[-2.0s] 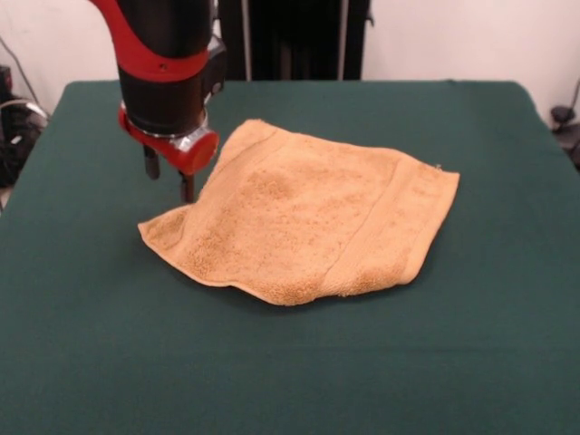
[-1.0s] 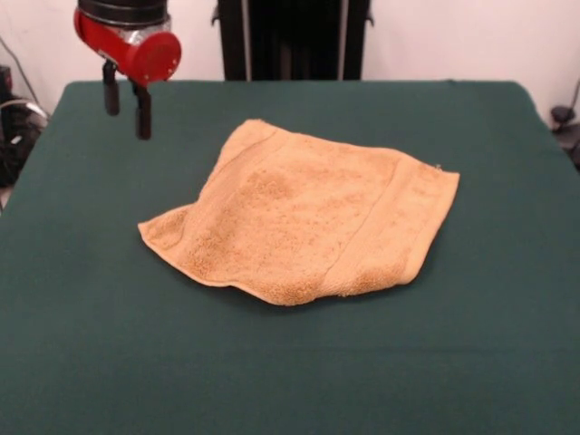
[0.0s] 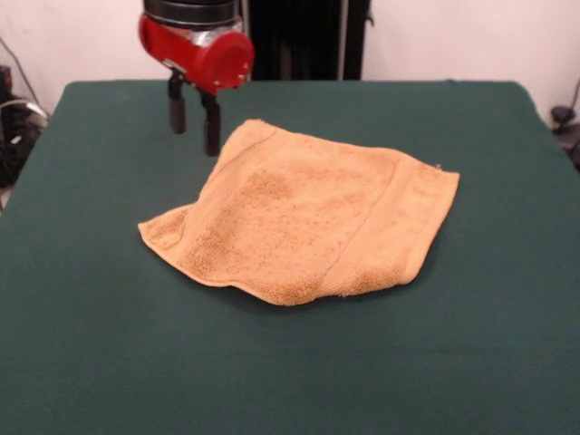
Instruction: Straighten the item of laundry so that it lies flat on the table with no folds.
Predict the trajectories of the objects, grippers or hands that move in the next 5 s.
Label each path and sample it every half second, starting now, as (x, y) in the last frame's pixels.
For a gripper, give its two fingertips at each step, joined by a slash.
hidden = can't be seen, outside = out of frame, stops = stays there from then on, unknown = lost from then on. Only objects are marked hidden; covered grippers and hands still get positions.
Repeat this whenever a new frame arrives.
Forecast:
gripper: (196, 151)/(173, 133) (249, 157)/(225, 139) (262, 155)/(242, 137) (292, 142)/(272, 123) (312, 139)/(293, 118) (354, 154)/(337, 131) (381, 159)/(367, 135) (367, 181)/(353, 158) (340, 214)/(327, 191) (331, 221)/(320, 198) (343, 214)/(333, 191)

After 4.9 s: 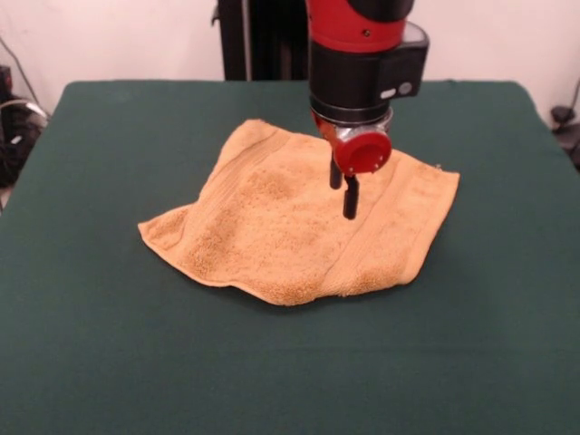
gripper: (343, 214)/(333, 191) (349, 204)/(339, 181) (357, 205)/(348, 182) (370, 206)/(360, 184) (383, 206)/(372, 184) (394, 206)/(383, 184) (398, 207)/(388, 184) (405, 206)/(394, 183) (403, 202)/(393, 180) (404, 201)/(393, 178) (408, 206)/(398, 184)

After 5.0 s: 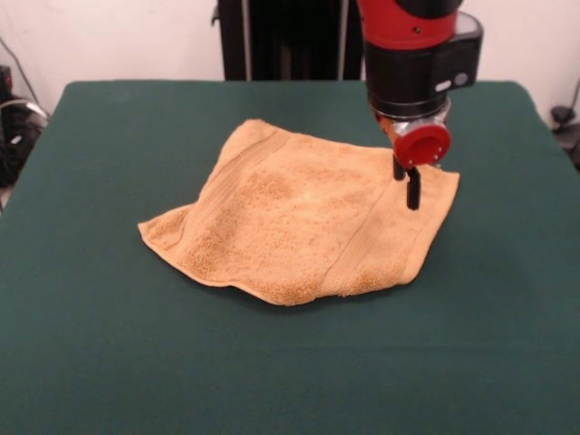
gripper: (408, 206)/(398, 183) (408, 224)/(398, 203) (410, 239)/(401, 217) (409, 245)/(402, 223) (411, 244)/(403, 222) (414, 243)/(405, 221) (414, 243)/(404, 221) (407, 230)/(407, 230) stops

